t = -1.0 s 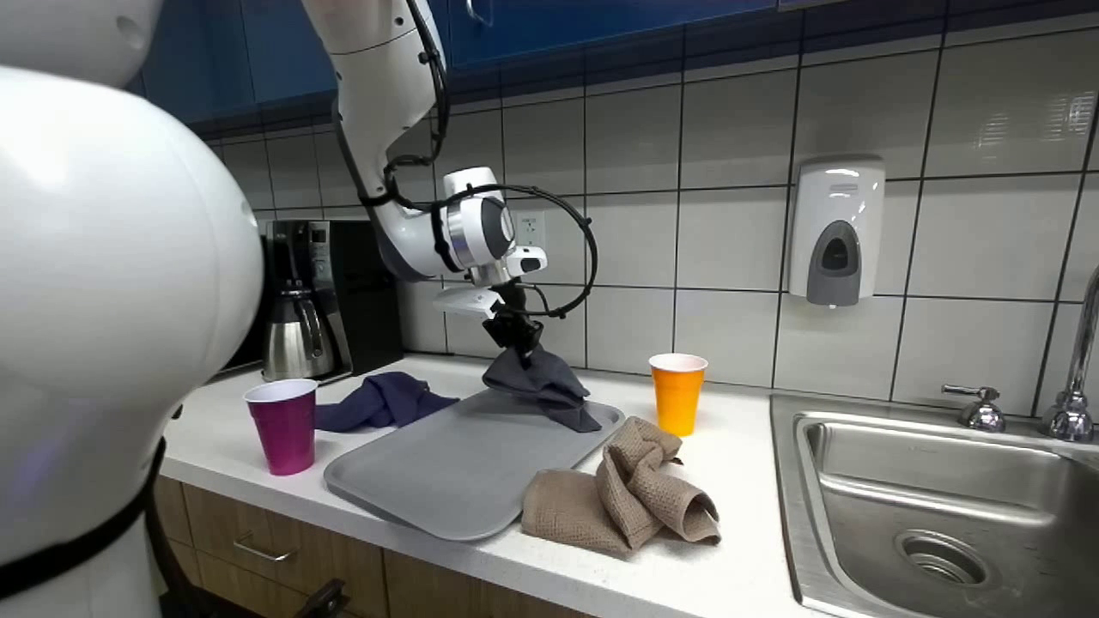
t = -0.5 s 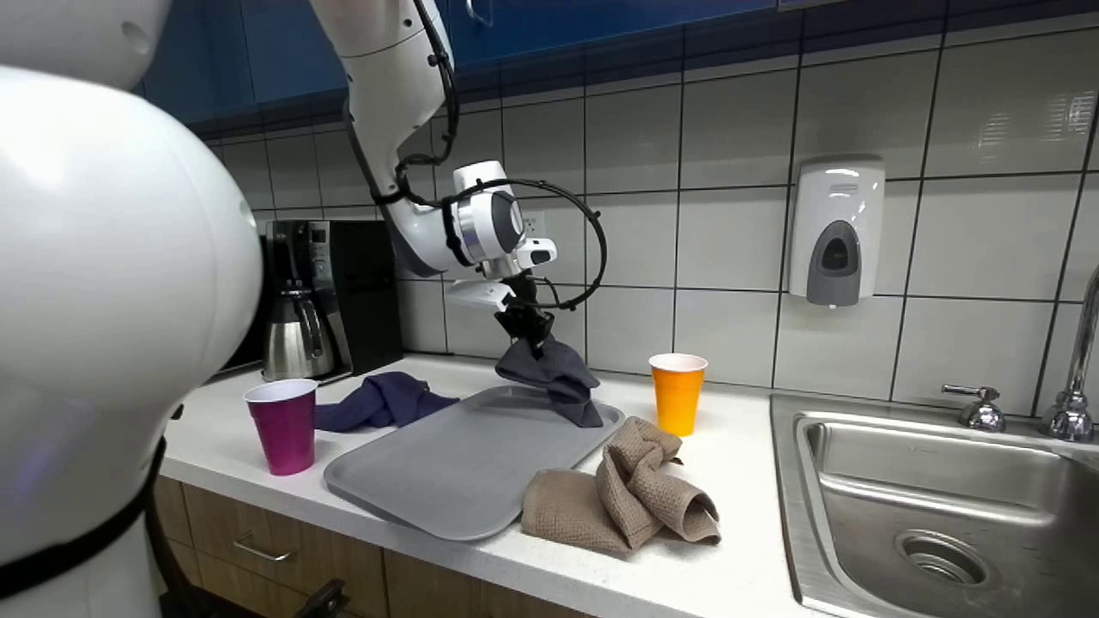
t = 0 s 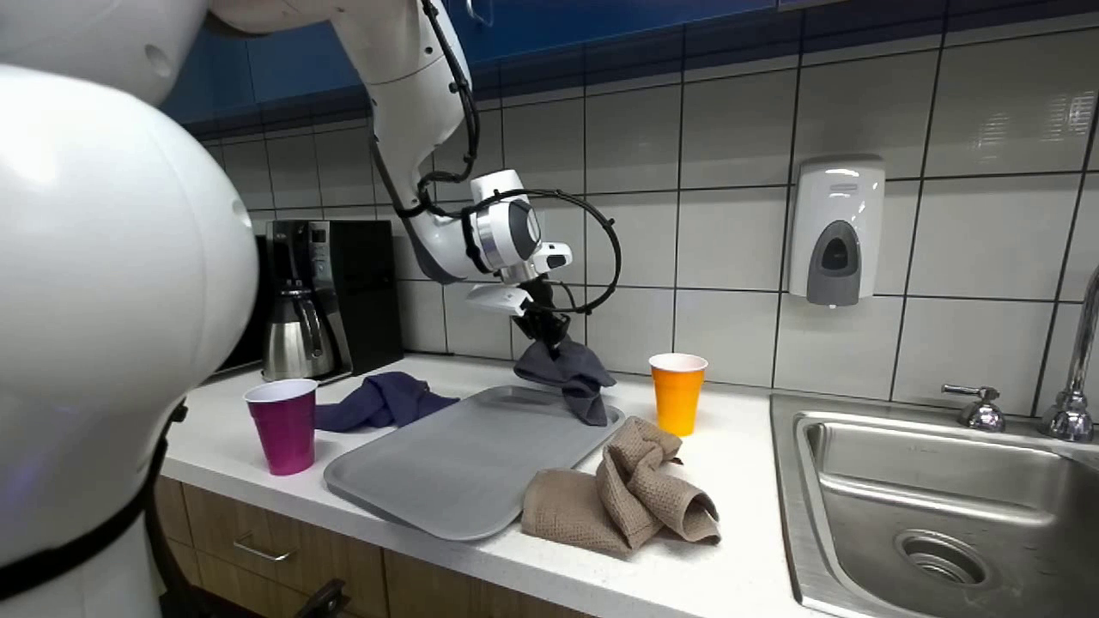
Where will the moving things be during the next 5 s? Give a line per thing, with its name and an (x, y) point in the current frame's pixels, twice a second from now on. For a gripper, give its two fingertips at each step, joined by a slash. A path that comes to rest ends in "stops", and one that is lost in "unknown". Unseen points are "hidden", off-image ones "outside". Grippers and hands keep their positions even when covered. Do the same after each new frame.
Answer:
dark grey cloth: (568, 374) (577, 374) (586, 374) (586, 381) stops
gripper: (555, 357)/(551, 357) (568, 359)/(563, 358) (575, 364)/(570, 363) (575, 373)/(570, 372) (577, 380)/(572, 379) (585, 378)/(562, 373) (584, 373)/(552, 366) (572, 369)/(540, 363) (559, 367)/(526, 361) (550, 365)/(517, 359) (546, 366)/(511, 361)

